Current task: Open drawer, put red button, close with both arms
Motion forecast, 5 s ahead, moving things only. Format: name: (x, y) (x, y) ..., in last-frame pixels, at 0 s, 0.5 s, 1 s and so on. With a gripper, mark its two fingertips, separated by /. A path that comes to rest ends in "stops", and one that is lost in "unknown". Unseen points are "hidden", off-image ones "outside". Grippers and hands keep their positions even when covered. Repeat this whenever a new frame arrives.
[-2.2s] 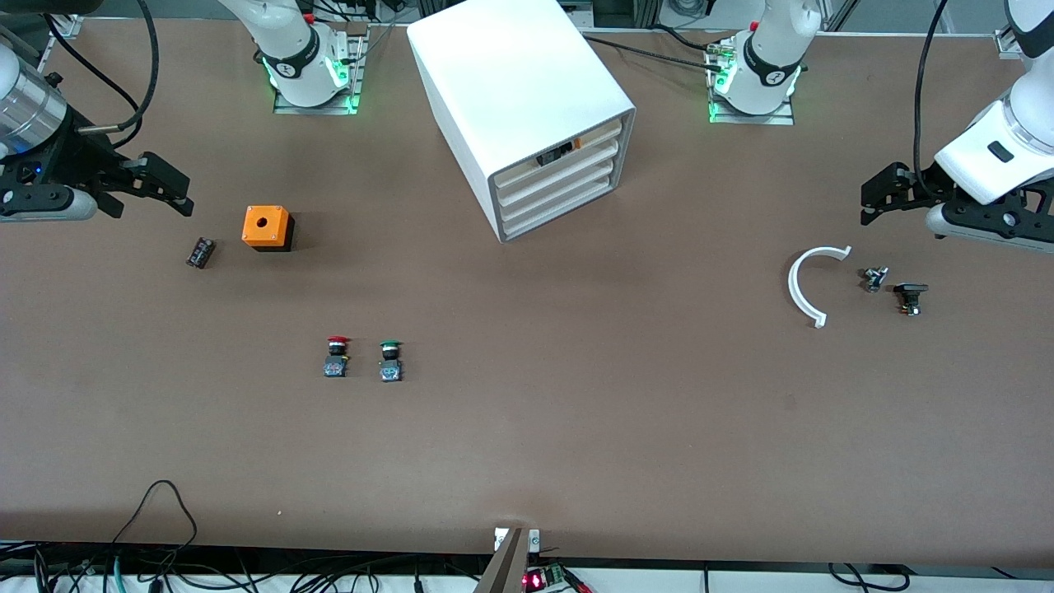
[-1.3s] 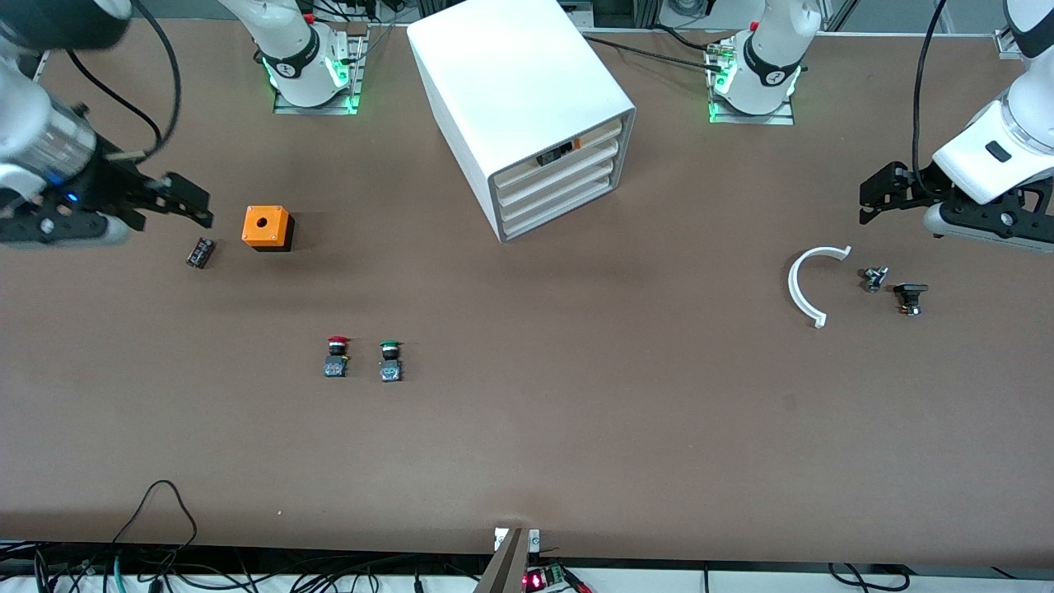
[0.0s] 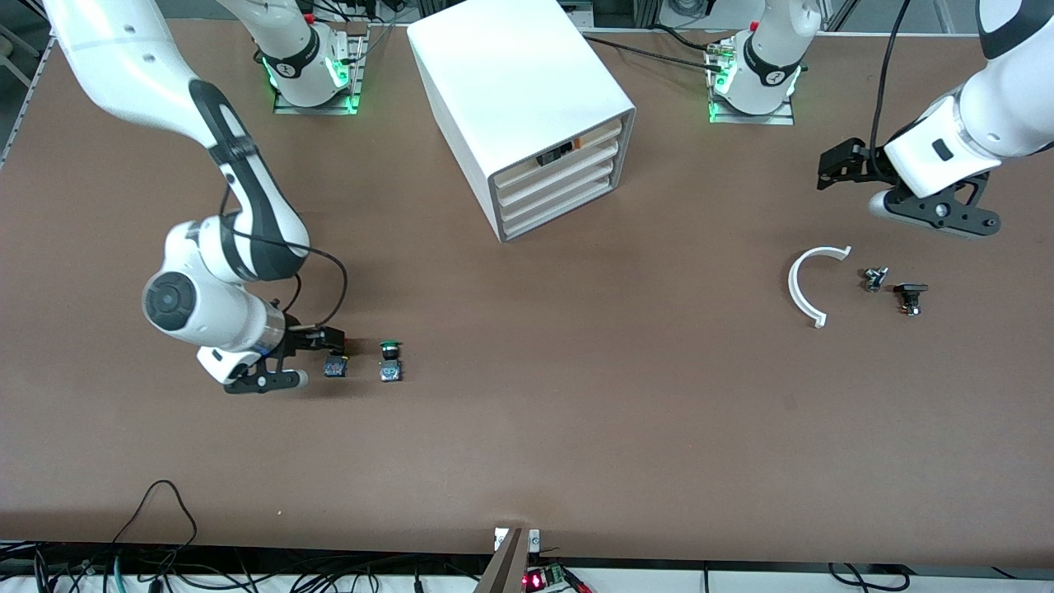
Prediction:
red push button: (336, 357) (336, 357) (335, 358) (325, 365) (322, 361) (328, 340) (359, 315) (408, 287) (457, 259) (518, 236) (566, 231)
white cabinet drawer: (535, 135) (535, 135) (535, 135) (535, 135) (535, 135) (535, 135) (537, 138) (539, 142) (542, 146) (564, 179) (580, 204)
robot's left gripper: (821, 184)/(882, 199) (781, 179)/(833, 198) (735, 182)/(776, 204) (671, 197)/(688, 224) (604, 185)/(611, 206) (598, 180)/(603, 198) (585, 166)/(588, 181) (579, 161)/(581, 170) (585, 172)/(585, 176) (611, 213)/(611, 217) (625, 237)/(625, 241)
robot's right gripper: (293, 350)/(337, 346) (314, 355)/(352, 351) (323, 359)/(343, 356) (317, 368)/(337, 366) (298, 362)/(319, 362) (301, 339)/(324, 344) (335, 307)/(358, 316) (381, 276)/(401, 290) (448, 249)/(464, 267) (511, 228)/(525, 247) (560, 224)/(573, 241)

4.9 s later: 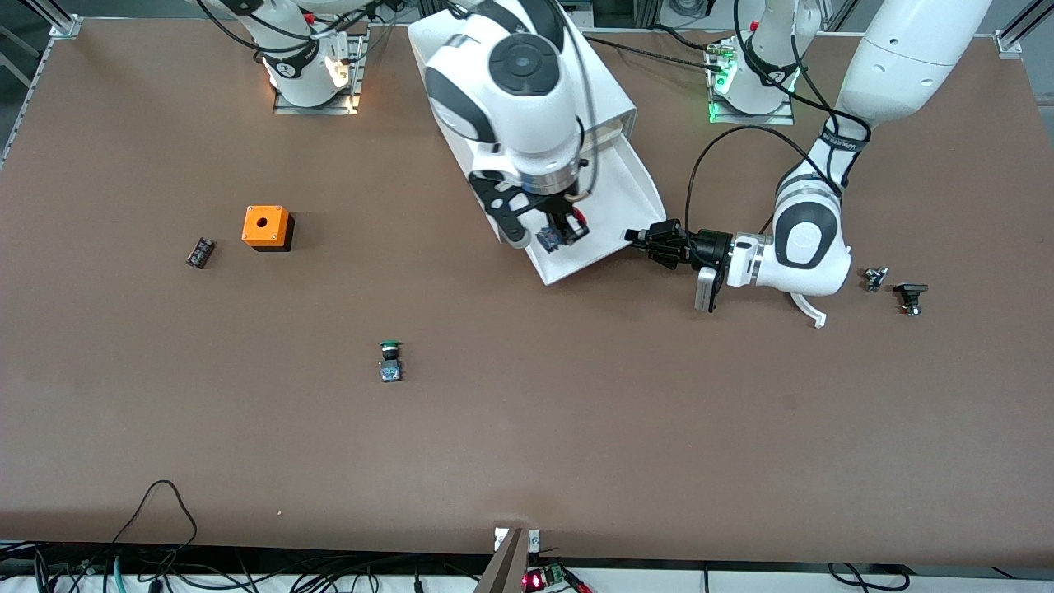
red push button: (562, 231) (593, 232) (599, 236) (603, 239) (603, 239) (603, 239) (603, 239) (603, 239) hidden hidden hidden
white cabinet drawer: (580, 204) (580, 204) (580, 204) (580, 204) (580, 204) (580, 204) (580, 204) (580, 204) (574, 196) (567, 185) (560, 175)
robot's left gripper: (625, 236)/(625, 240) (632, 235)/(635, 254) (673, 235)/(684, 259) (722, 240)/(748, 262) (760, 256)/(807, 270) (789, 271)/(850, 284) (732, 319)/(785, 311) (640, 319)/(684, 300) (606, 297)/(647, 277) (582, 268)/(624, 251) (567, 244)/(610, 230)
robot's right gripper: (555, 223)/(569, 241) (586, 225)/(598, 242) (597, 226)/(608, 244) (577, 234)/(600, 272) (483, 262)/(529, 290) (331, 282)/(388, 293) (219, 283)/(277, 290) (183, 253)/(242, 259) (135, 227)/(196, 232) (126, 215)/(186, 219) (135, 214)/(196, 216)

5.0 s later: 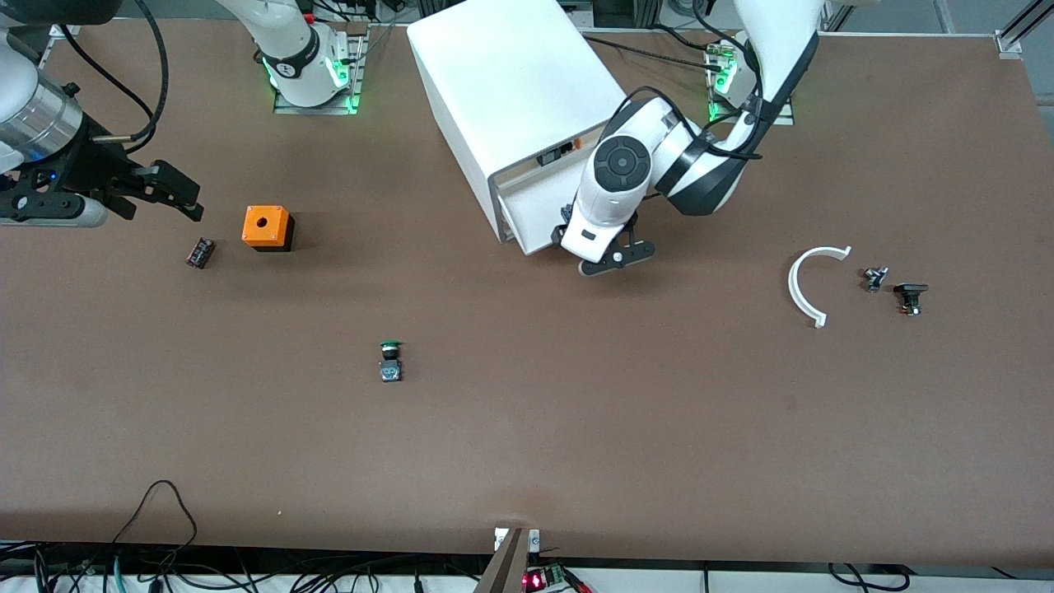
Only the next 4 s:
white cabinet drawer: (560, 175) (547, 155) (538, 141) stops
robot's left gripper: (567, 244)/(610, 230) (554, 225)/(596, 212) (542, 211)/(584, 198) (536, 200)/(579, 187) (548, 209)/(590, 194) (593, 231)/(638, 211) (696, 250)/(749, 241) (799, 254)/(861, 262) (871, 241)/(941, 255)

